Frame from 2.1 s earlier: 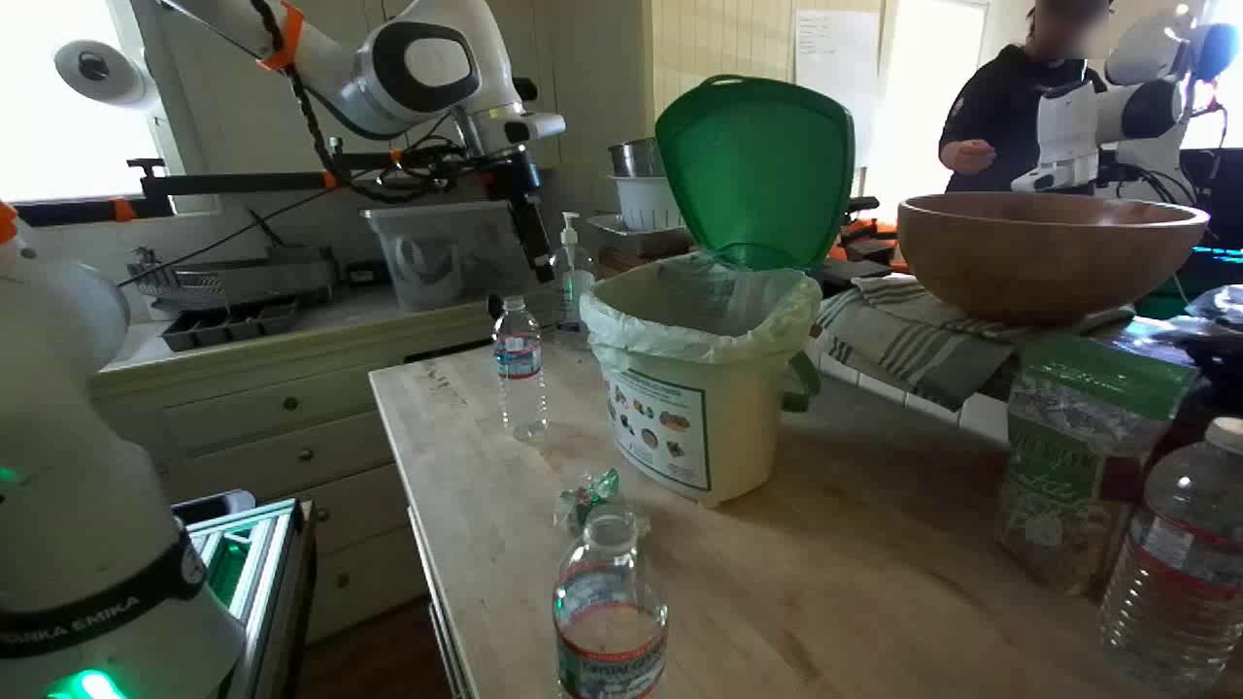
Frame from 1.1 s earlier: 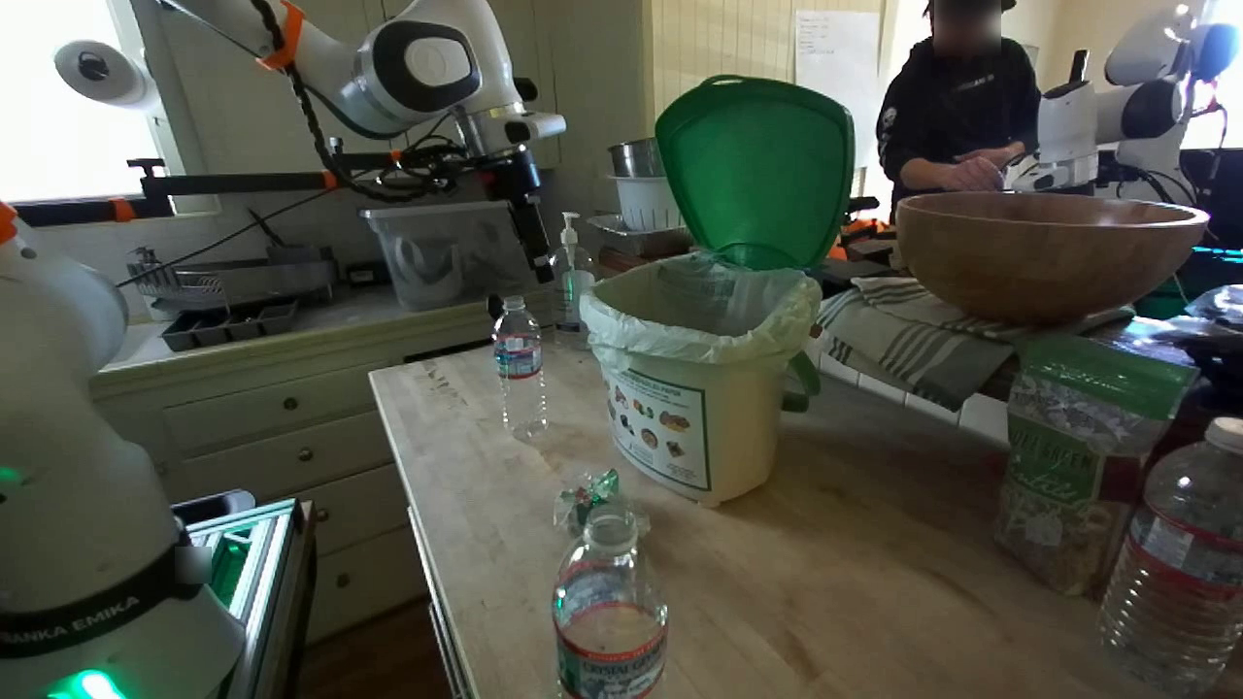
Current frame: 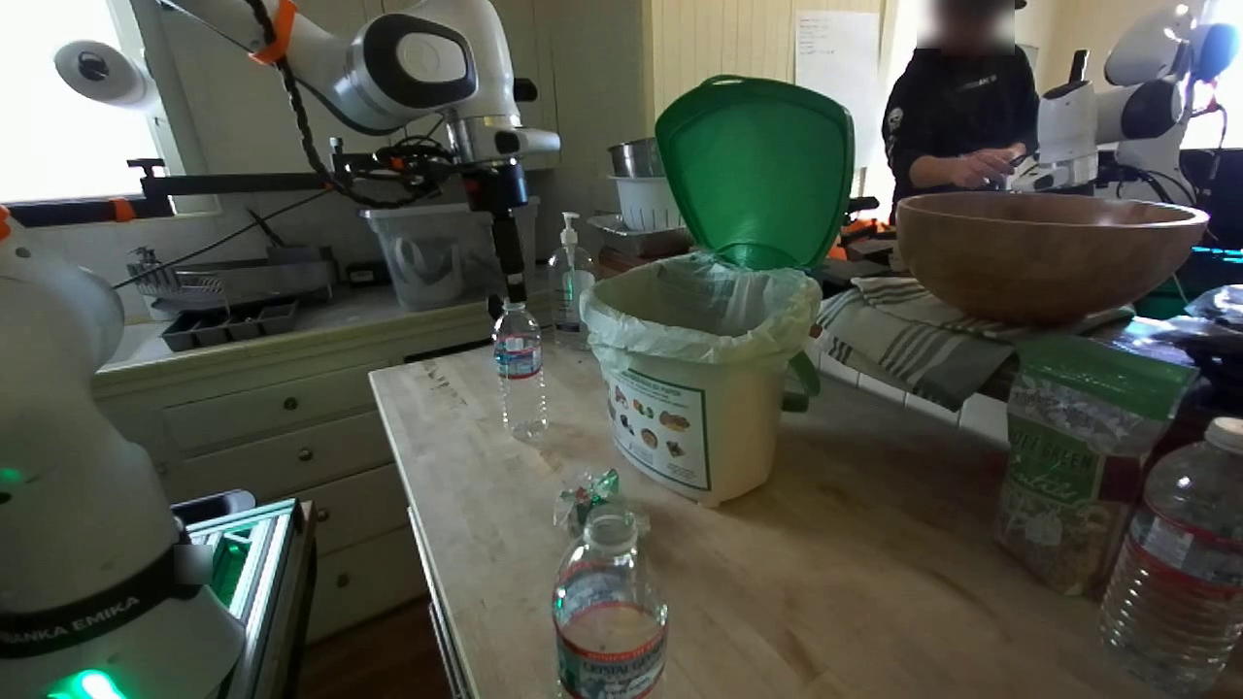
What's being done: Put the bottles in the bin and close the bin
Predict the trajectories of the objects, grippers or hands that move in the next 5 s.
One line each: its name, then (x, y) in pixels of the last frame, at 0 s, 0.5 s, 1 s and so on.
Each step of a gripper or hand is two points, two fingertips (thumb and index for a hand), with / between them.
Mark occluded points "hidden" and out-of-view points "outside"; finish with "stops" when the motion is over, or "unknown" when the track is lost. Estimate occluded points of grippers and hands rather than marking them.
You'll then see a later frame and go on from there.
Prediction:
clear plastic water bottle: (521, 369) (521, 369) (521, 369) (521, 365) (526, 338) (535, 301) (544, 264) (552, 225) (562, 185) (585, 169) (612, 181)
human hand on the left: (1020, 148)/(1016, 163) (1007, 162)/(1008, 176) (994, 177)/(1000, 188) (996, 175)/(1004, 186) (996, 177)/(1004, 186) (1009, 120)/(1017, 125) (1021, 63)/(1030, 64) (1034, 33)/(1043, 30) (1045, 50)/(1054, 44) (1045, 37)/(1051, 31) outside
human hand on the right: (987, 151)/(969, 157) (986, 151)/(969, 158) (985, 151)/(969, 159) (985, 151)/(969, 159) (985, 151)/(969, 159) (994, 154)/(981, 161) (1004, 156)/(992, 164) (1010, 157)/(1000, 165) outside outside outside
gripper: (521, 301)/(516, 290) (518, 311)/(514, 300) (517, 317)/(516, 312) (518, 315)/(516, 310) (519, 289)/(518, 285) (520, 243)/(518, 240) (522, 198)/(520, 198) (523, 167)/(521, 168) (520, 119)/(520, 122) (542, 100)/(543, 103) (569, 114)/(570, 116)

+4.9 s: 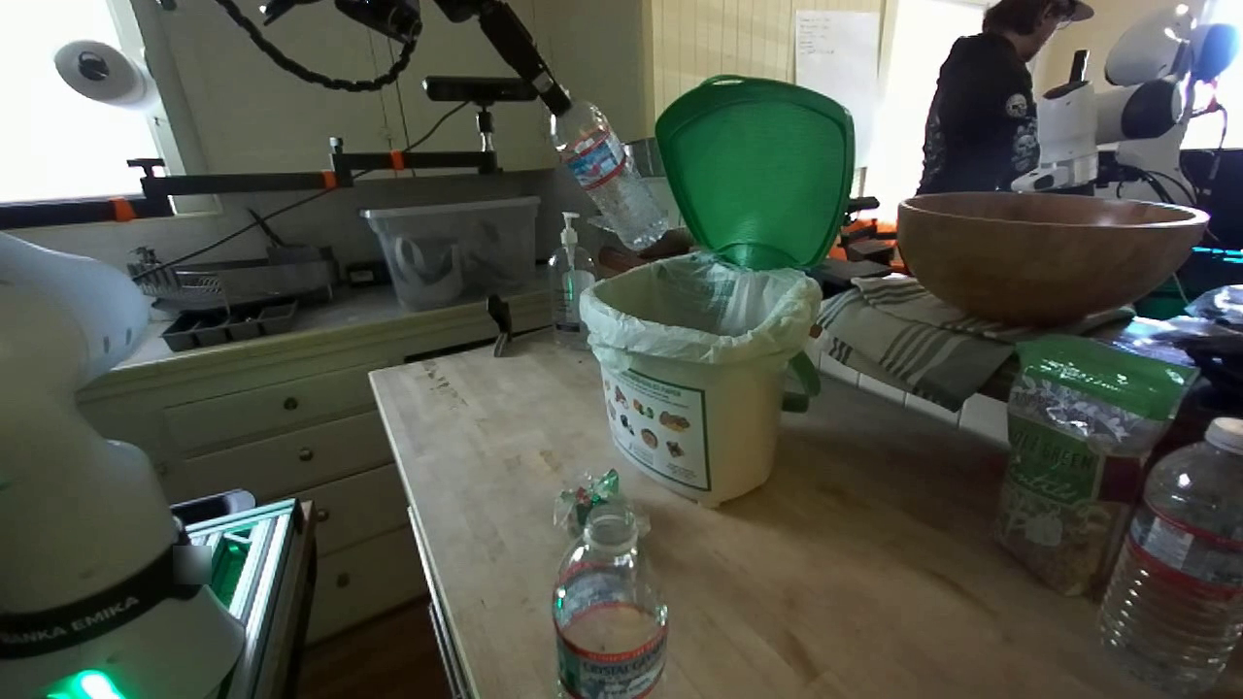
clear plastic water bottle: (610, 177) (628, 209) hidden hidden hidden hidden hidden hidden hidden hidden hidden
gripper: (566, 110)/(567, 112) (589, 146)/(590, 145) (602, 165)/(604, 162) (587, 148)/(594, 145) (560, 154)/(588, 142) (547, 179)/(586, 159) (550, 184)/(591, 164) (539, 206)/(607, 176) (512, 275)/(595, 235) (525, 369)/(611, 309) (540, 467)/(631, 384)

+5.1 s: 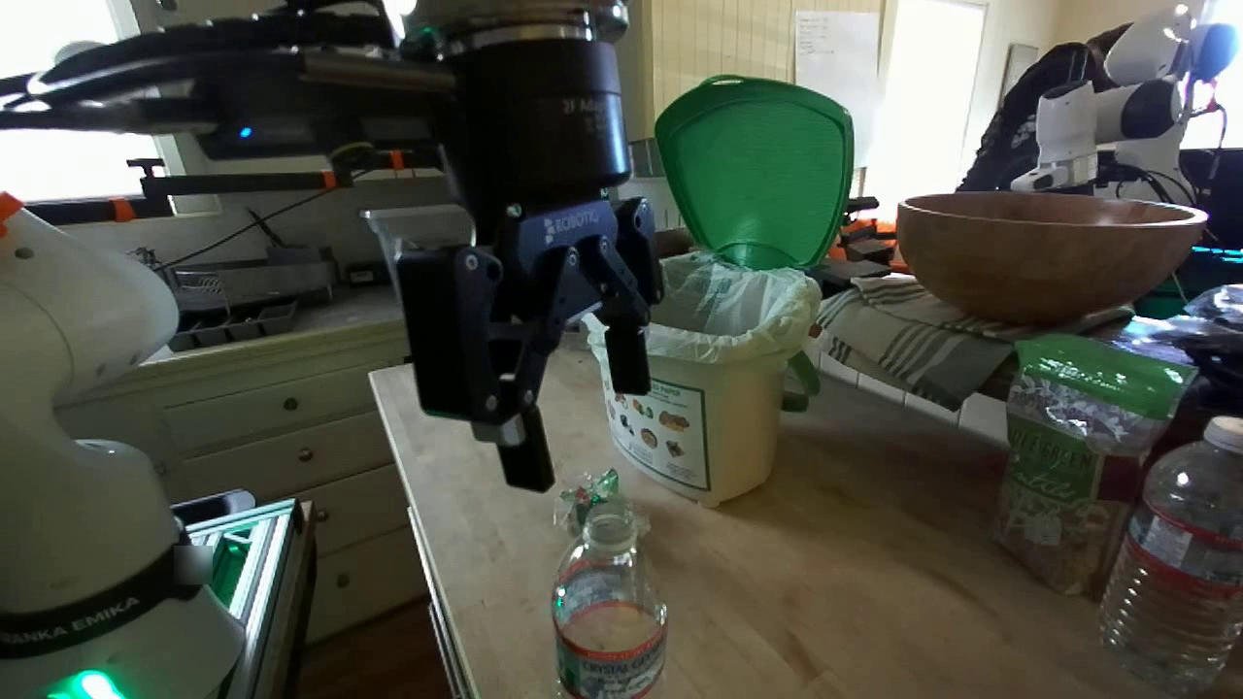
clear plastic water bottle: (610, 637) (610, 637) (610, 637) (610, 637) (610, 637) (610, 637) (611, 637) (616, 631) (646, 564) (690, 429) (720, 306)
gripper: (535, 488)/(628, 401) (534, 505)/(627, 415) (526, 549)/(616, 456) (541, 557)/(617, 473) (571, 568)/(644, 477) (572, 584)/(645, 489) (592, 587)/(632, 532) (603, 578)/(629, 542) (627, 493)/(649, 463) (660, 307)/(672, 294) (696, 200)/(695, 194)

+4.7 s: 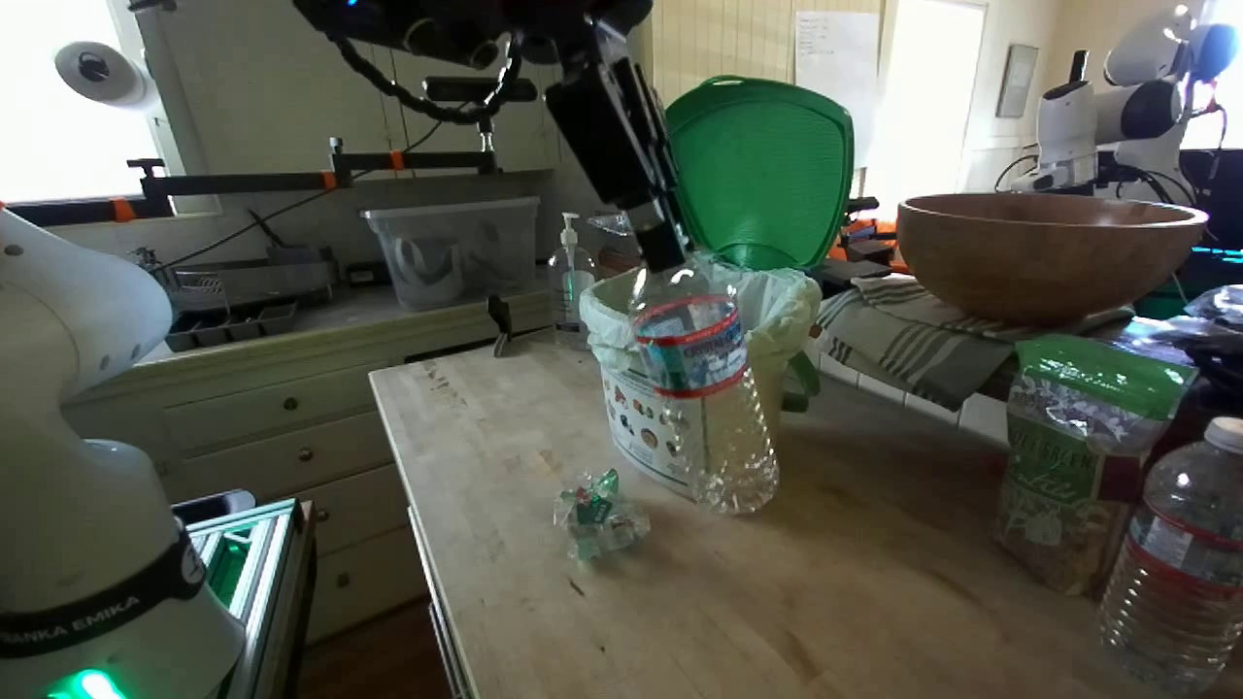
clear plastic water bottle: (703, 377) (726, 275) (717, 227) (712, 298) (707, 369) stops
gripper: (672, 265)/(680, 254) (698, 177)/(694, 173) (690, 147)/(681, 145) (679, 178)/(666, 175) (678, 217)/(653, 202) (690, 192)/(657, 184) (720, 104)/(670, 117) (749, 58)/(689, 83) (762, 35)/(699, 64) (776, 45)/(711, 69) (785, 66)/(720, 87)

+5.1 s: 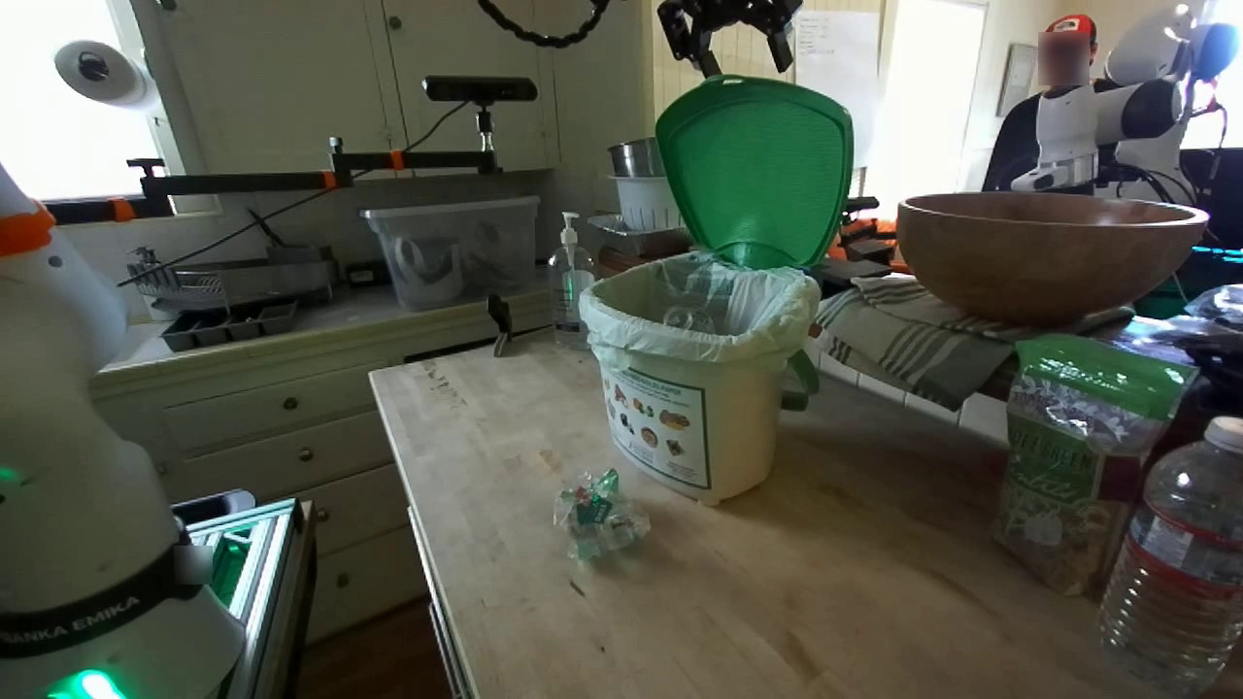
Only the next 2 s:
green bin lid: (757, 171) (754, 172) (740, 186) (691, 260) (695, 303)
gripper: (786, 67)/(721, 87) (784, 73)/(720, 88) (771, 93)/(709, 102) (755, 133)/(697, 135) (741, 129)/(684, 131)

